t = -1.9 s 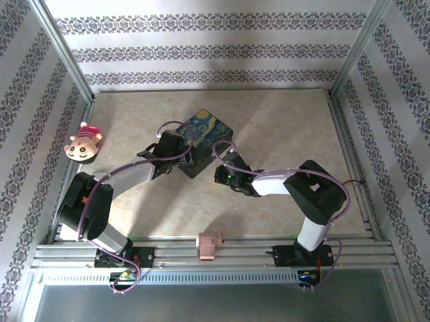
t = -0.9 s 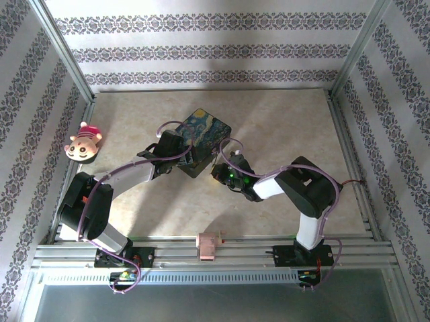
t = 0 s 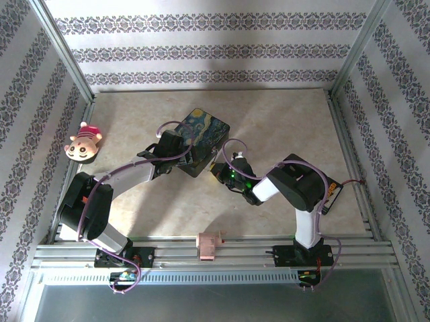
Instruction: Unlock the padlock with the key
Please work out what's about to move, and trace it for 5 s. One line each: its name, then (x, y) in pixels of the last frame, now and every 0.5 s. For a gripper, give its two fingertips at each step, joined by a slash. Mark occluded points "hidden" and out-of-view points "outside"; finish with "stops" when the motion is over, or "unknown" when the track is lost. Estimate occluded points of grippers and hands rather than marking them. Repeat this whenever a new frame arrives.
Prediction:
brass padlock with key: (214, 162) (216, 156) (217, 155) (218, 155) (216, 158) (216, 158) (218, 157) (223, 155) (230, 155) (242, 157) (248, 160)
robot's left gripper: (168, 158)/(190, 153) (167, 159)/(189, 154) (167, 159)/(189, 154) (167, 159)/(187, 155) (169, 159)/(186, 155) (170, 158)/(184, 154) (171, 158)/(183, 155) (170, 159)/(182, 155) (167, 157)/(179, 153) (156, 156)/(176, 150) (152, 154)/(173, 146)
robot's right gripper: (212, 168)/(213, 168) (214, 164)/(214, 164) (215, 161)/(215, 161) (215, 161)/(215, 161) (214, 163)/(214, 164) (214, 167)/(214, 167) (215, 162)/(215, 162) (219, 159)/(220, 159) (226, 161)/(226, 161) (235, 165)/(235, 165) (252, 177)/(253, 177)

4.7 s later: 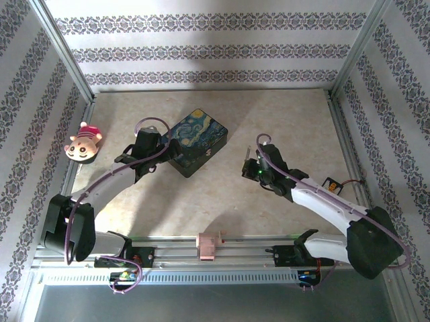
Starry Night tin box: (196, 142) (196, 142) (196, 142) (196, 142) (196, 142) (196, 142) (198, 142) (201, 142) (204, 147) stops
brass padlock with key: (247, 158) (248, 162) (250, 167) (252, 171) stops
robot's left gripper: (154, 154)/(175, 147) (151, 157)/(171, 148) (150, 157)/(171, 148) (150, 158)/(170, 148) (152, 160)/(172, 150) (156, 158)/(173, 149) (160, 156)/(174, 150) (167, 148)/(176, 144) (174, 146)/(181, 142) (166, 148)/(182, 139) (126, 160)/(147, 150)
robot's right gripper: (244, 167)/(245, 167) (253, 175)/(254, 175) (243, 179)/(244, 179) (249, 177)/(252, 178) (251, 175)/(259, 178) (238, 141)/(252, 144) (217, 125)/(228, 126) (223, 132)/(229, 133) (229, 150)/(236, 151) (230, 149)/(244, 151) (262, 145)/(286, 150)

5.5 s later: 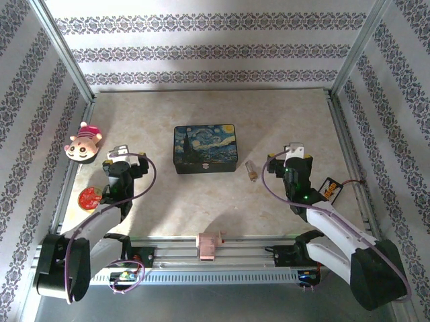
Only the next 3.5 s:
robot's left gripper: (114, 159)/(139, 154) (123, 156)/(147, 156) (117, 153)/(140, 152) (125, 153)/(146, 154) (128, 148)/(150, 149) (132, 148)/(154, 150) stops
robot's right gripper: (275, 154)/(300, 155) (282, 153)/(307, 155) (280, 151)/(305, 152) (278, 153)/(302, 153) (276, 153)/(299, 151) (276, 147)/(298, 145) stops

